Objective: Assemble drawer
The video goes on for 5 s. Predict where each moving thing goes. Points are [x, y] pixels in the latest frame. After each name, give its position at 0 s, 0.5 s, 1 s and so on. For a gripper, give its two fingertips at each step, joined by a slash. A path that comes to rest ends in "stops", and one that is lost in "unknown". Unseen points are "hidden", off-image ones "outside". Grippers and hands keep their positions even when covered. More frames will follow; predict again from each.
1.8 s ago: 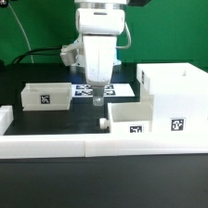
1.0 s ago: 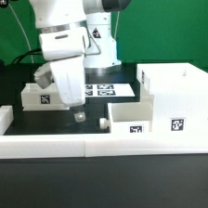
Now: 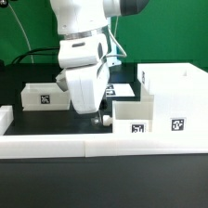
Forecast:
white drawer with knob: [134, 119] [134, 119] [134, 118] [135, 118] [138, 118] [140, 119] [139, 119] [140, 119] [142, 119] [145, 119] [152, 119]
robot gripper: [97, 125]/[104, 109] [99, 126]/[104, 110] [105, 128]/[107, 111] [106, 128]/[106, 111] [111, 127]/[109, 110] [109, 127]/[107, 111] [101, 127]/[101, 111] [97, 126]/[98, 110] [104, 126]/[109, 110] [107, 127]/[114, 110] [115, 126]/[118, 110]

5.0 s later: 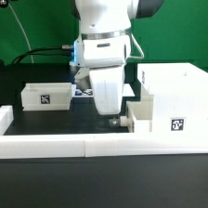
white drawer with knob: [152, 119] [163, 119] stops
robot gripper: [115, 126]/[118, 110] [126, 129]/[125, 112] [107, 125]/[113, 109] [80, 109]/[91, 96] [68, 101]/[81, 90] [55, 94]/[77, 86] [42, 88]/[75, 82] [43, 86]/[76, 82] [45, 89]/[77, 87] [50, 95]/[81, 94] [56, 98]/[80, 97]

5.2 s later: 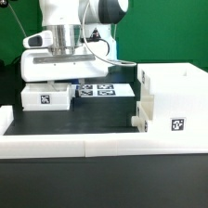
white drawer with knob: [47, 97] [45, 97] [45, 97] [51, 95] [70, 91] [95, 91] [96, 92] [92, 93] [94, 93] [102, 96] [103, 98]
robot gripper: [58, 98]/[77, 97] [66, 98]/[70, 97] [66, 97]/[70, 97] [71, 94]/[76, 93] [91, 87]/[96, 86] [116, 86]/[120, 85] [112, 87]/[116, 86] [103, 89]/[106, 88] [98, 90]/[101, 88] [100, 92]/[102, 91] [101, 94]/[102, 92]

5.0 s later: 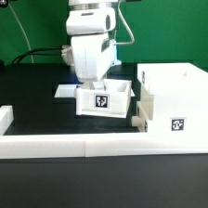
white drawer with knob: [103, 98] [111, 98] [116, 97] [118, 97] [121, 98] [123, 99] stops
robot gripper: [101, 94]/[102, 92] [102, 95]/[103, 93] [106, 93]/[107, 91] [109, 93]/[109, 91] [111, 94]/[111, 92] [113, 95]/[112, 93] [114, 97]/[114, 95] [113, 97]/[113, 95] stops

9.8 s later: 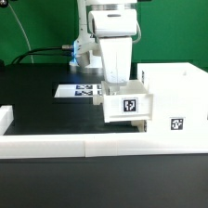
white drawer with knob: [126, 101] [129, 100] [132, 98] [132, 99] [132, 100] [132, 100] [132, 100] [132, 100] [132, 100] [149, 99] [163, 99]
robot gripper: [114, 99]/[114, 97] [117, 98]/[116, 96] [120, 97]/[119, 95] [121, 97]/[119, 92] [119, 92]/[117, 84] [105, 82]/[102, 75] [94, 84]/[90, 76] [89, 96]/[89, 84] [94, 103]/[96, 89] [111, 103]/[114, 89] [124, 103]/[126, 89]

